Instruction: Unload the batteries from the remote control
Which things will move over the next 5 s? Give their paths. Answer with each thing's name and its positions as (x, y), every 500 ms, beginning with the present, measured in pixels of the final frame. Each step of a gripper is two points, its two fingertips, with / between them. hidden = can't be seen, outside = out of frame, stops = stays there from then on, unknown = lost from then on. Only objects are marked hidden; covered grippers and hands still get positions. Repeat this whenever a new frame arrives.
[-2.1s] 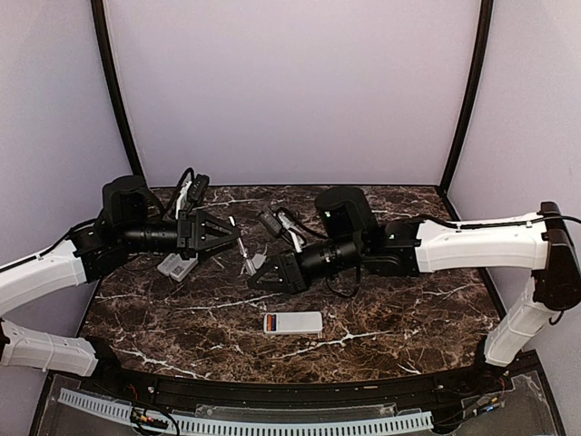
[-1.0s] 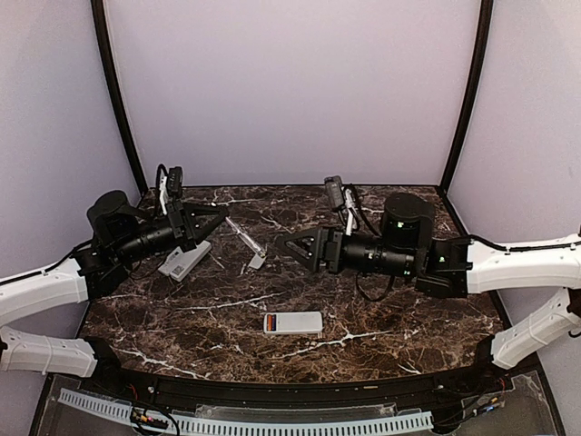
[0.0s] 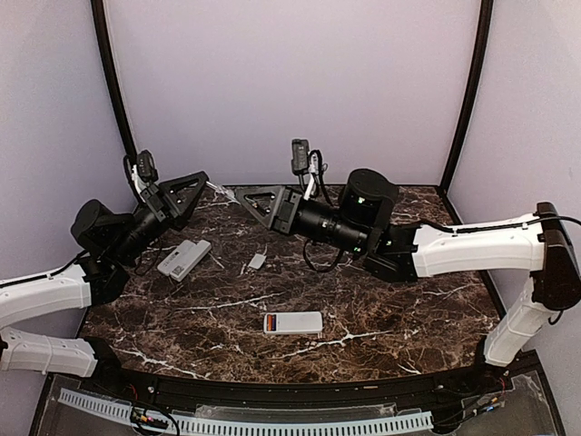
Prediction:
clear-handled screwdriver: (231, 194) (234, 193) (235, 193) (259, 199) (305, 251) (328, 303) (339, 331) (338, 338) (331, 327) (332, 318) (337, 317)
robot's left gripper: (206, 176)/(205, 175) (207, 174)/(207, 174) (207, 174)/(207, 173) (217, 191)/(216, 177) (229, 254)/(242, 247) (260, 298)/(273, 296) (275, 296)/(289, 296) (276, 310)/(289, 312) (276, 317)/(290, 319) (271, 329)/(286, 330) (272, 319)/(287, 320)
robot's right gripper: (236, 196)/(243, 198) (235, 200)/(240, 201) (237, 199)/(238, 199) (255, 200)/(257, 201) (315, 247)/(318, 248) (326, 315)/(330, 315) (347, 332)/(350, 332) (341, 337)/(345, 337) (332, 326)/(336, 326) (328, 320)/(332, 320) (338, 315)/(341, 315)

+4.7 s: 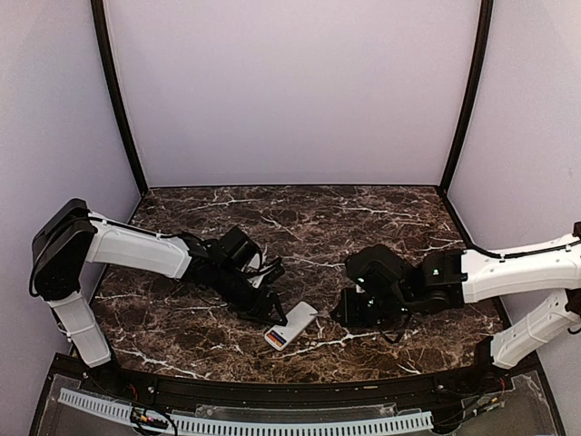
clear-handled screwdriver: (333, 316) (339, 317) (334, 319) (314, 310) (321, 310) (324, 326) (322, 340) (317, 340) (315, 340) stops
robot's left gripper: (271, 323)/(286, 324) (272, 320)/(287, 320) (270, 322)/(285, 323) (267, 331)/(282, 331) (259, 317)/(276, 318) (259, 306)/(276, 309) (260, 309)/(273, 311) (264, 311)/(274, 312) stops
robot's right gripper: (334, 315)/(337, 315) (340, 317)/(343, 317) (334, 319)/(338, 319) (314, 309)/(317, 310) (322, 297)/(326, 297) (325, 329)/(328, 328) (324, 342)/(327, 341) (319, 338)/(322, 337) stops

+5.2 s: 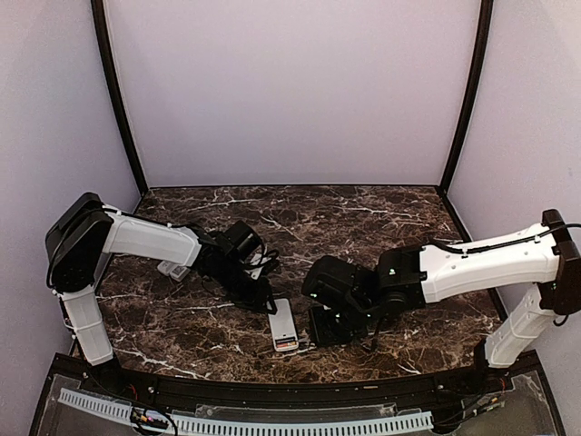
clear-handled screwdriver: (310, 339) (315, 339) (313, 337) (311, 336) (312, 332) (314, 328) (311, 328) (309, 328) (308, 327) (308, 327) (306, 331)
robot's left gripper: (266, 311)/(275, 312) (266, 311)/(275, 312) (267, 311)/(276, 312) (267, 311)/(276, 312) (267, 311)/(276, 312) (264, 312)/(279, 314) (269, 320)/(280, 321) (270, 322)/(279, 324) stops
robot's right gripper: (314, 339)/(317, 338) (319, 337)/(322, 338) (320, 337)/(323, 338) (317, 337)/(320, 338) (313, 332)/(316, 333) (316, 327)/(319, 327) (309, 327)/(312, 326) (309, 330)/(312, 329) (306, 330)/(309, 329) (310, 326)/(313, 325) (308, 332)/(311, 332)

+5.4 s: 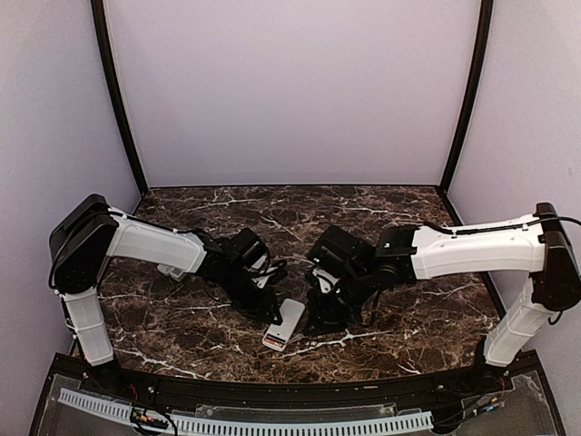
clear-handled screwdriver: (304, 334) (304, 333) (303, 333) (302, 332) (302, 332) (302, 332) (303, 330) (301, 326) (297, 322) (294, 321) (292, 325)
robot's right gripper: (306, 334)/(310, 334) (305, 333)/(308, 333) (304, 332)/(308, 332) (306, 332)/(309, 333) (306, 333)/(308, 334) (305, 331)/(308, 333) (305, 326)/(308, 328) (305, 318)/(308, 319) (299, 322)/(302, 322) (295, 325)/(298, 325) (294, 328)/(297, 328)

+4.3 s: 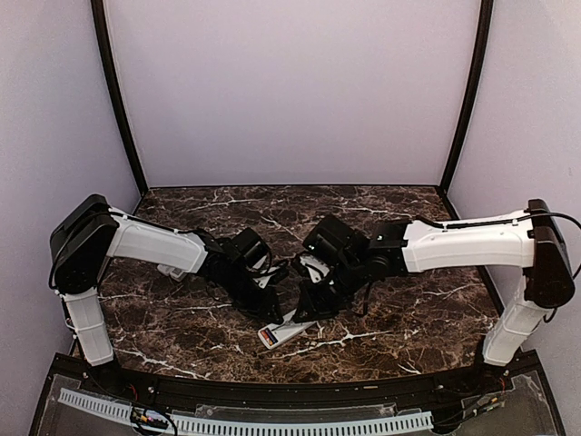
clear-handled screwdriver: (294, 320) (293, 324) (292, 327) (292, 328) (292, 329) (306, 318) (321, 308) (308, 311) (287, 320) (282, 326) (279, 327)
robot's left gripper: (275, 322)/(281, 323) (275, 322)/(282, 323) (275, 322)/(282, 323) (275, 322)/(282, 323) (276, 321)/(282, 322) (276, 321)/(282, 322) (266, 303)/(284, 306) (234, 311)/(253, 309) (242, 321)/(255, 318) (245, 326)/(255, 323) (247, 330)/(255, 327)
robot's right gripper: (296, 321)/(300, 321) (294, 328)/(297, 328) (293, 330)/(296, 330) (297, 331)/(300, 331) (295, 330)/(298, 331) (301, 326)/(304, 327) (328, 311)/(331, 311) (307, 306)/(310, 306) (290, 320)/(294, 320) (284, 329)/(288, 329) (281, 330)/(285, 330)

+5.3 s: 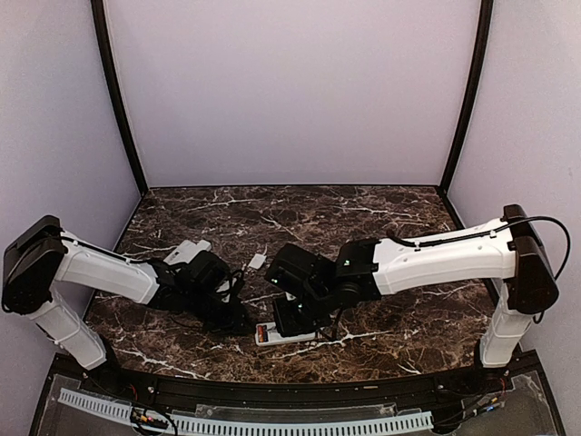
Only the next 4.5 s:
clear-handled screwdriver: (278, 326) (278, 326) (282, 327) (283, 327) (285, 325) (287, 317) (282, 324) (276, 327) (275, 325) (281, 326)
robot's left gripper: (248, 333)/(255, 331) (252, 333)/(257, 332) (254, 332)/(256, 332) (254, 331)/(255, 331) (254, 330)/(254, 330) (245, 321)/(253, 319) (248, 327)/(255, 325) stops
robot's right gripper: (280, 330)/(284, 329) (280, 330)/(284, 330) (284, 330)/(287, 330) (286, 330)/(289, 330) (288, 328)/(290, 328) (296, 312)/(300, 312) (284, 329)/(287, 329) (279, 330)/(283, 330) (275, 328)/(279, 328) (282, 327)/(286, 327)

